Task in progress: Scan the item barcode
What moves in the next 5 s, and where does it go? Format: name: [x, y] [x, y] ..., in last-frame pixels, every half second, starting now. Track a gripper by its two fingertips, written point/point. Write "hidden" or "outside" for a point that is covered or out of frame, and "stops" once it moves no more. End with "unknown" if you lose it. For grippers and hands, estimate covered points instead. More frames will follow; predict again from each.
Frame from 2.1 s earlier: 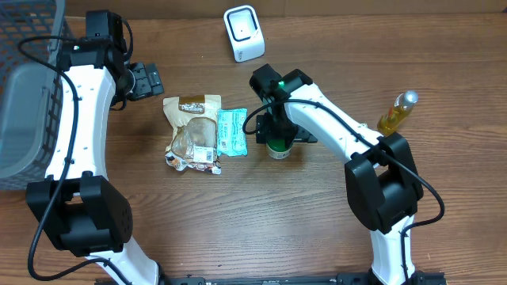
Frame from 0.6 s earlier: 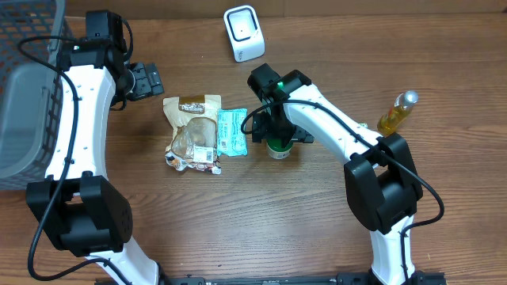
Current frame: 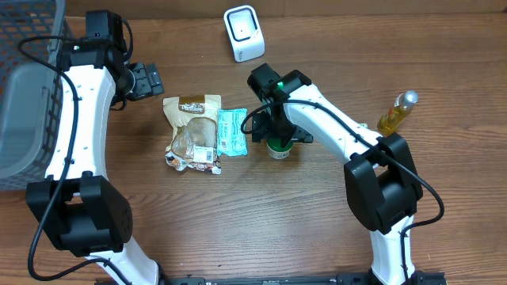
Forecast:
white jar with green lid: [279, 146] [279, 146] [279, 146] [279, 146] [279, 146] [279, 146] [280, 147] [285, 149] [274, 150] [271, 151] [279, 125]
robot's right gripper: [264, 140]/[300, 139] [263, 138]/[299, 139] [262, 138]/[299, 138] [262, 138]/[299, 138] [263, 138]/[299, 139] [264, 141]/[299, 141] [269, 141]/[293, 141] [283, 133]/[304, 140] [264, 142]/[284, 158] [261, 142]/[280, 160] [264, 124]/[281, 134]

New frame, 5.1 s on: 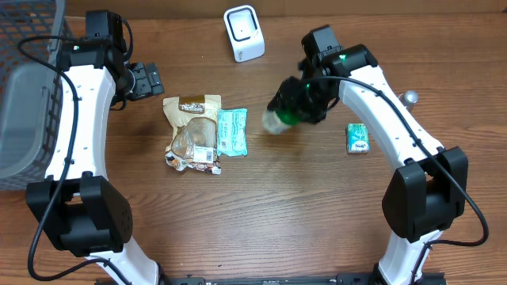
white jar with green lid: [281, 118] [267, 22] [257, 18] [256, 11] [254, 9] [248, 12] [243, 11] [254, 11] [283, 48] [320, 115] [341, 154]
robot's right gripper: [274, 107]/[293, 114] [264, 12]/[282, 17] [249, 23]/[267, 22] [250, 13]/[268, 11] [249, 13]/[266, 11] [238, 16]/[256, 13] [238, 18]/[255, 15] outside [300, 65]/[321, 69] [329, 133]/[351, 137] [325, 148]/[362, 153]

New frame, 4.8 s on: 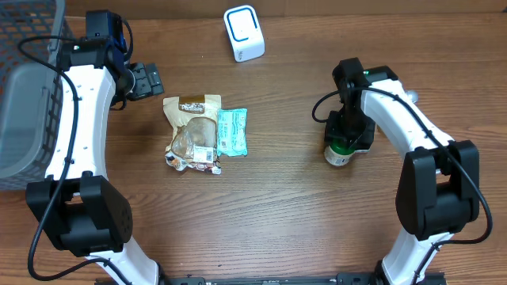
robot's right gripper: [332, 144]/[352, 148] [326, 103]/[365, 107] [326, 96]/[365, 100] [326, 96]/[365, 100] [326, 96]/[365, 100] [325, 92]/[364, 96] [292, 84]/[326, 92] [250, 106]/[285, 107] [249, 106]/[283, 106] [246, 100]/[280, 99] [239, 121]/[265, 118]

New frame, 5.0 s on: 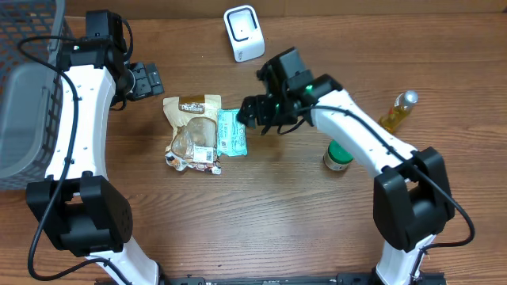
teal wipes packet: [232, 132] [232, 132] [232, 132] [232, 132] [232, 132] [232, 132] [232, 132] [232, 132] [253, 130] [265, 129] [265, 129]
robot's right gripper: [239, 121]/[265, 118] [230, 119]/[257, 117] [235, 127]/[255, 127] [234, 127]/[256, 127] [232, 125]/[255, 124] [235, 125]/[251, 124] [230, 125]/[245, 124] [239, 126]/[244, 126] [265, 122]/[282, 124] [271, 145]/[296, 148] [268, 142]/[297, 146]

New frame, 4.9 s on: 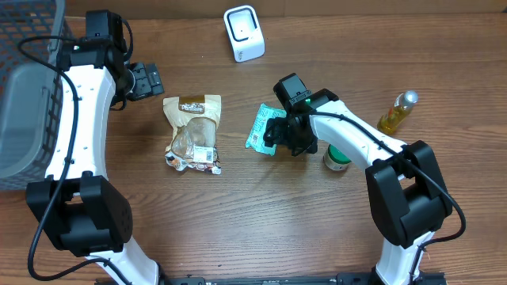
teal wipes packet: [265, 129] [265, 129] [265, 129] [265, 129] [264, 129] [264, 128] [260, 129] [255, 129] [252, 129] stops
robot's right gripper: [269, 143]/[297, 147] [268, 142]/[297, 146] [270, 144]/[296, 147] [251, 152]/[269, 154] [254, 132]/[272, 132] [283, 105]/[304, 107] [275, 121]/[290, 122] [263, 127]/[278, 128] [264, 127]/[278, 129] [266, 122]/[273, 124] [262, 122]/[270, 125]

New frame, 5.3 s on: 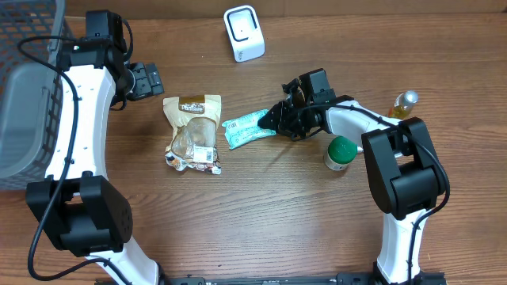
teal wipes packet: [249, 129] [246, 129] [250, 86] [246, 16] [247, 17] [246, 21] [243, 28] [242, 32] [250, 54] [271, 125] [297, 144]
robot's right gripper: [261, 125]/[268, 127] [262, 125]/[263, 125] [271, 81]/[271, 81] [265, 16]/[265, 16] [256, 16]/[256, 16] [255, 22]/[255, 22] [243, 41]/[243, 41] [243, 44]/[243, 44] [250, 36]/[250, 36] [278, 114]/[278, 114] [276, 119]/[308, 102]

